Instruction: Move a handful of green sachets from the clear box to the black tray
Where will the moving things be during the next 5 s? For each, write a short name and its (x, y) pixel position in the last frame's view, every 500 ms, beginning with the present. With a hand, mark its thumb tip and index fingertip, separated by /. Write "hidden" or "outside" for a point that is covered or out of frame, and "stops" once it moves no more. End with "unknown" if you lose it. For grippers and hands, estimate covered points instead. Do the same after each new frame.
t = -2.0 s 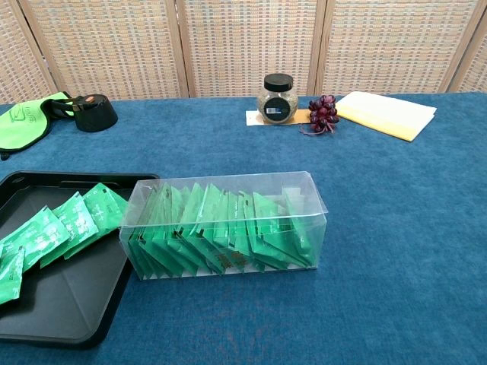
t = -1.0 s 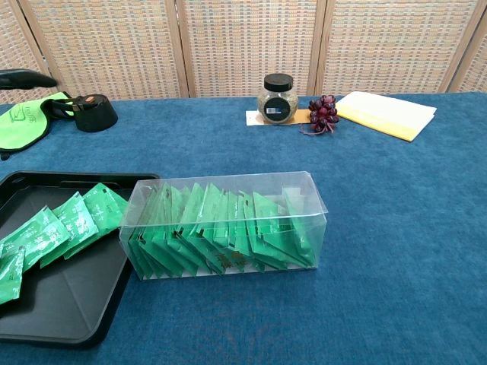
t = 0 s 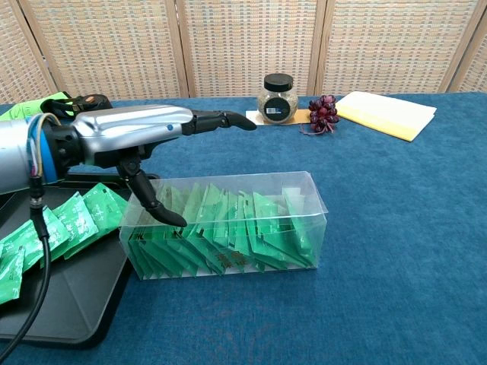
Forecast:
clear plastic box lid: (224, 198) (224, 198) (223, 187) (221, 153) stops
handful of green sachets: (212, 227) (212, 227) (212, 227) (212, 227) (212, 227) (212, 227) (212, 227) (212, 227) (215, 227) (221, 226) (239, 224)
five-fingered robot hand: (186, 224)/(256, 127) (197, 233)/(264, 142) (209, 214)/(266, 142) (211, 142)/(248, 88) (192, 123)/(218, 82) (189, 134)/(218, 93) (190, 185)/(223, 157) (191, 202)/(225, 176) (201, 211)/(234, 185) (207, 214)/(240, 190) (224, 211)/(259, 189)

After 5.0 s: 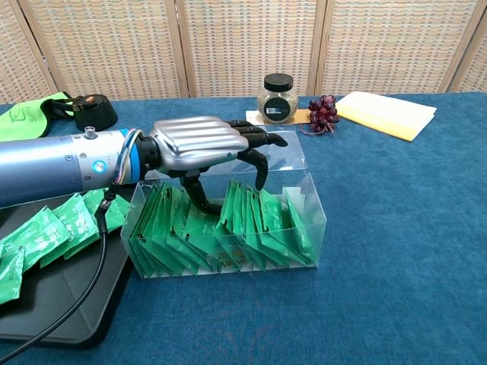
handful of green sachets: (239, 224) (257, 222) (259, 223) (259, 222) (256, 223) (253, 217) (245, 189) (244, 142) (194, 118) (94, 133) (21, 172)
five-fingered robot hand: (224, 211)/(259, 189) (243, 211)/(275, 188) (246, 214)/(267, 195) (253, 207)/(260, 198) (252, 202)/(255, 200) (253, 196)/(256, 193) (243, 160)/(246, 155) (227, 110)/(230, 104) (174, 84)/(177, 79) (71, 101)/(74, 97) (2, 142)/(4, 138)

